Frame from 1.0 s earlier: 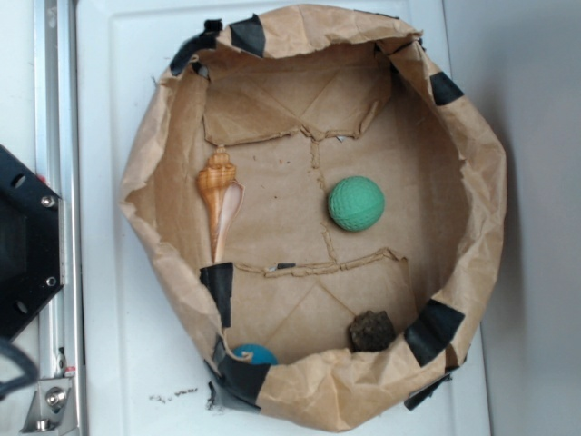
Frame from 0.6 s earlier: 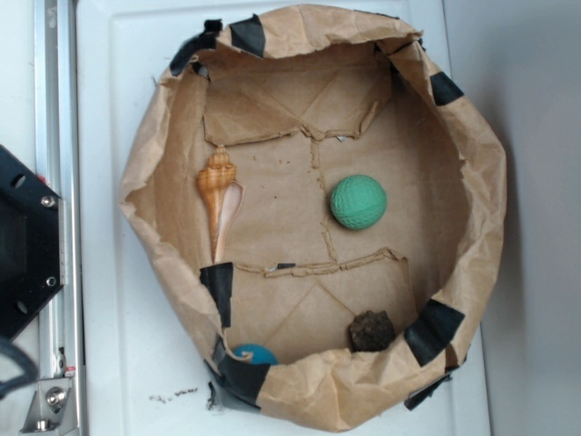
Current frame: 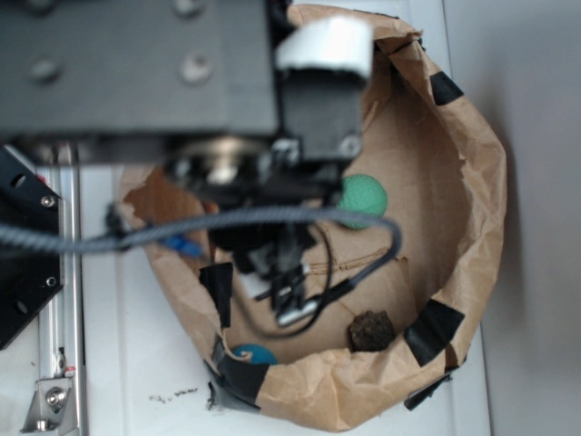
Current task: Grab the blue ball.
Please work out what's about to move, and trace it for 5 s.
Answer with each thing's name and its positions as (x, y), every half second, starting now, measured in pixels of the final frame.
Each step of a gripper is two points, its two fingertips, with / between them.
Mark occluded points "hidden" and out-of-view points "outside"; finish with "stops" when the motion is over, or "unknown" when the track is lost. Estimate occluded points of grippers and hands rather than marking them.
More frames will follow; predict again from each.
blue ball: (251, 371) (251, 371) (251, 371) (251, 371) (252, 378) (251, 376) (255, 374) (254, 373) (252, 371) (230, 354) (147, 281)
black robot gripper: (202, 193)/(254, 280) (251, 179)/(311, 233) (279, 240)/(336, 281) (228, 300)/(281, 339) (220, 330)/(271, 371) (220, 335)/(272, 376) (227, 341)/(278, 379) (234, 348)/(275, 380) (241, 357)/(268, 380) (221, 342)/(243, 365) (131, 260)/(154, 306)

